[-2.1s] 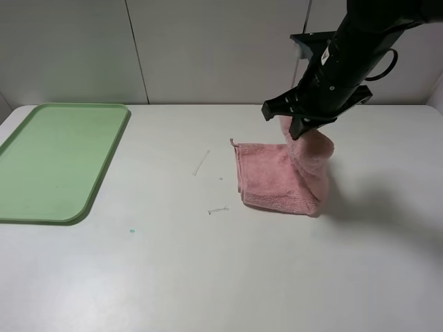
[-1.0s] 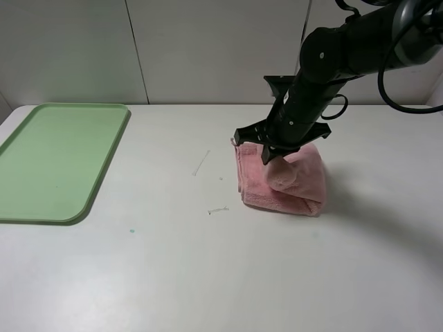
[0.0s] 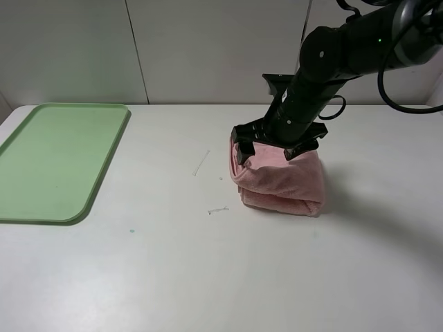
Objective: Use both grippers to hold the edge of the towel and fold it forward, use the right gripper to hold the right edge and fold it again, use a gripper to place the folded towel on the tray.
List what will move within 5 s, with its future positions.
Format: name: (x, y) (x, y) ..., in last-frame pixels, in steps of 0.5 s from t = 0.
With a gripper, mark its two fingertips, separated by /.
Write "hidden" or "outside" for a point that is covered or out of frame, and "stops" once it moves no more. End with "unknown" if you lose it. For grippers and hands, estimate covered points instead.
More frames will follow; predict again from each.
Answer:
right gripper: (240, 165)/(287, 160) (240, 163)/(287, 159) (245, 138)/(295, 133) (281, 125)/(335, 110) (315, 120)/(377, 103) outside outside outside outside outside outside

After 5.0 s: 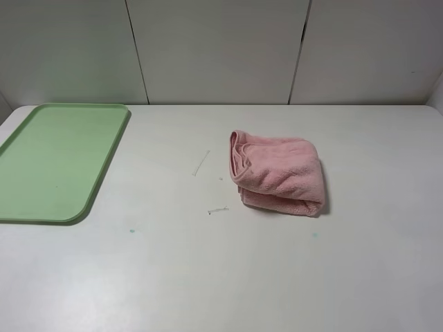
left gripper: outside outside outside outside (69, 185)/(8, 196) (100, 182)/(44, 191) (155, 172)/(101, 181) (202, 167)/(151, 178) (229, 164)/(180, 173) (250, 164)/(203, 171) (262, 168)/(217, 173)

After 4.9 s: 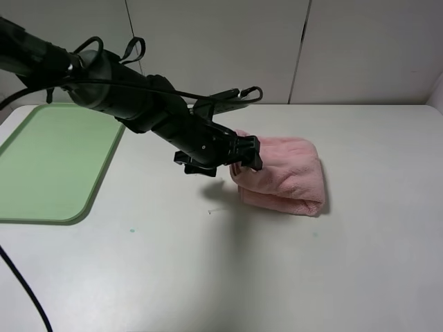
pink towel: (278, 174) (278, 174) (279, 174) (282, 174) (285, 174) (285, 174) (283, 175) (269, 170) (234, 154) (182, 141) (131, 142)
left gripper: (261, 167)/(215, 173) (267, 170)/(224, 175) (272, 173)/(233, 177) (276, 172)/(239, 175) (279, 171)/(245, 173) (272, 173)/(255, 174) (266, 174)/(258, 175) (256, 165)/(247, 166) (224, 146)/(215, 147) (174, 132)/(164, 133) (122, 131)/(112, 132)

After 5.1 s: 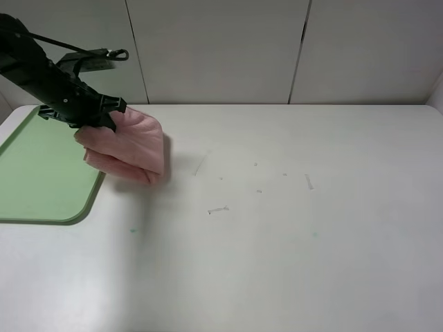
pink towel: (123, 142) (87, 141) (75, 145) (62, 149) (51, 153) (47, 158) stops
left gripper: (114, 131)/(104, 132) (77, 132)/(67, 134) (64, 138)/(54, 139) (51, 144)/(40, 145) (43, 149)/(27, 151) (52, 154)/(10, 157) (50, 157)/(3, 160) (38, 142)/(0, 147) (21, 123)/(0, 131) (4, 149)/(0, 160) outside

